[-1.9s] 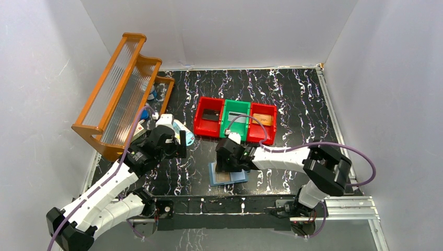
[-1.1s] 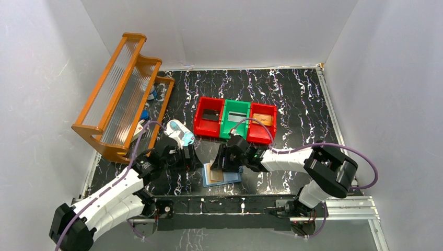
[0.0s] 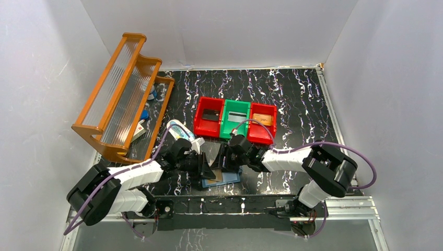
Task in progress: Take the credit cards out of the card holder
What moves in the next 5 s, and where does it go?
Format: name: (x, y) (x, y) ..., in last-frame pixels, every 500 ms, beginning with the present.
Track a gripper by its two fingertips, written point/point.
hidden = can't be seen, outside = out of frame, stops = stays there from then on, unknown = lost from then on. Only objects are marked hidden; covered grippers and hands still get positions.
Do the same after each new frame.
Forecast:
robot's left gripper: (213, 177)/(216, 177) (216, 174)/(221, 174) (225, 175)/(230, 175) (209, 167)/(218, 167) (201, 164)/(215, 163) (210, 167)/(223, 168) (217, 169)/(227, 169) (216, 169)/(226, 168) (220, 167)/(228, 167) (215, 166)/(226, 166) (214, 170)/(222, 169)
robot's right gripper: (211, 168)/(220, 171) (212, 164)/(224, 168) (232, 157)/(242, 162) (231, 162)/(238, 165) (225, 167)/(233, 169) (227, 170)/(234, 172) (226, 170)/(232, 173) stops

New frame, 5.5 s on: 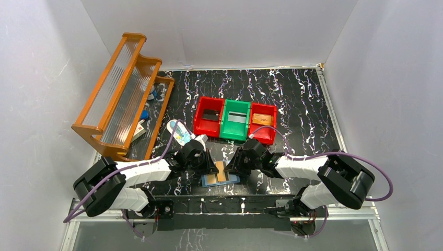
gold card with black stripe: (221, 171) (219, 172) (219, 173) (219, 172) (220, 171) (216, 170) (208, 167) (206, 167) (209, 166) (213, 165) (218, 163)
robot's left gripper: (218, 171)/(218, 170) (215, 171)/(216, 171) (216, 172)/(216, 172) (216, 173)/(219, 172) (220, 173)/(221, 173) (214, 171)/(215, 171) (207, 168)/(208, 168) (206, 168)/(206, 168) (207, 167)/(208, 167) (210, 165)/(211, 165) (216, 163)/(217, 163)
robot's right gripper: (225, 170)/(230, 173) (226, 170)/(231, 172) (223, 168)/(230, 170) (224, 171)/(229, 173) (225, 171)/(230, 173) (231, 168)/(237, 170) (227, 167)/(232, 168) (224, 169)/(230, 171) (227, 162)/(238, 164) (224, 165)/(232, 167) (225, 160)/(229, 161)

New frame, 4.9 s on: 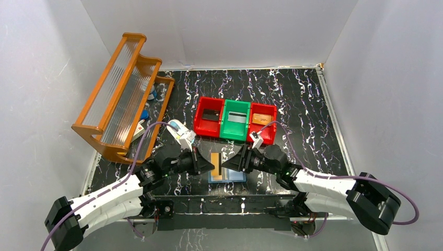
gold card with black stripe: (217, 164) (220, 162) (222, 163) (226, 160) (236, 148) (246, 136) hidden hidden hidden hidden hidden
robot's left gripper: (214, 166)/(214, 166) (218, 163)/(218, 163) (219, 166)/(219, 166) (213, 166)/(220, 166) (187, 145)/(205, 148) (170, 143)/(191, 147) (170, 145)/(191, 149) stops
robot's right gripper: (222, 163)/(228, 165) (224, 161)/(226, 161) (225, 162)/(225, 162) (228, 161)/(228, 161) (232, 154)/(232, 154) (248, 134)/(248, 134) (260, 121)/(260, 121) (262, 122)/(262, 122) (262, 120)/(262, 120) stops

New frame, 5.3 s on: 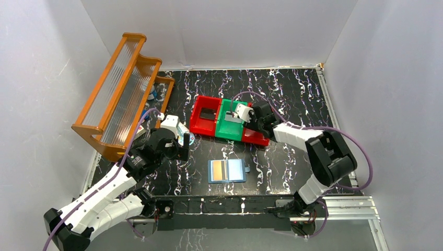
robot's left gripper: (166, 144)/(188, 148) (166, 144)/(188, 148) (167, 145)/(189, 149) (168, 146)/(189, 150) (168, 146)/(190, 150) (168, 146)/(190, 150) (168, 146)/(190, 150) (171, 148)/(192, 153) (194, 157)/(207, 159) (208, 165)/(215, 165) (211, 170)/(215, 170)
robot's right gripper: (259, 124)/(264, 113) (255, 113)/(271, 104) (250, 129)/(257, 130) (251, 125)/(256, 127) (251, 128)/(256, 129) (251, 124)/(256, 125) (250, 119)/(257, 121) (244, 125)/(255, 130) (226, 158)/(231, 160) (225, 168)/(227, 169) (222, 168)/(224, 169)

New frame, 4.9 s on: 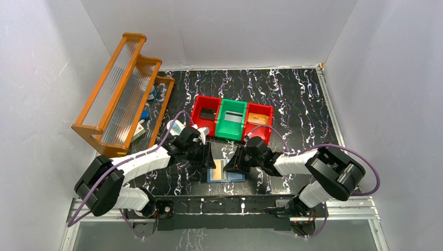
gold card with black stripe: (218, 170) (216, 169) (217, 169) (217, 169) (218, 169) (218, 169) (218, 169) (222, 168) (226, 166) (232, 159) (241, 145)
robot's left gripper: (210, 167)/(215, 167) (212, 171)/(215, 171) (211, 171)/(213, 172) (208, 172)/(210, 172) (209, 165)/(215, 166) (212, 170)/(215, 171) (213, 171)/(215, 171) (211, 172)/(214, 173) (207, 169)/(211, 170) (192, 157)/(204, 159) (177, 147)/(198, 152)
robot's right gripper: (224, 168)/(227, 170) (221, 168)/(222, 169) (223, 168)/(223, 168) (224, 167)/(225, 168) (227, 170)/(228, 171) (223, 169)/(225, 170) (222, 168)/(222, 168) (227, 167)/(227, 167) (230, 163)/(230, 163) (236, 160)/(236, 160) (247, 141)/(247, 141)

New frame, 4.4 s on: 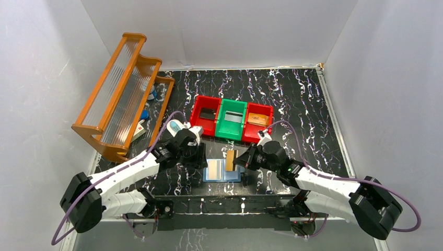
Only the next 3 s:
gold card with black stripe: (231, 160) (240, 146) hidden hidden hidden hidden hidden
robot's left gripper: (199, 163)/(207, 165) (179, 148)/(199, 153) (176, 147)/(197, 153) stops
robot's right gripper: (234, 161)/(234, 161) (240, 151)/(240, 151) (261, 125)/(261, 125) (261, 118)/(261, 118) (260, 116)/(260, 116) (260, 116)/(260, 116) (258, 119)/(261, 111)

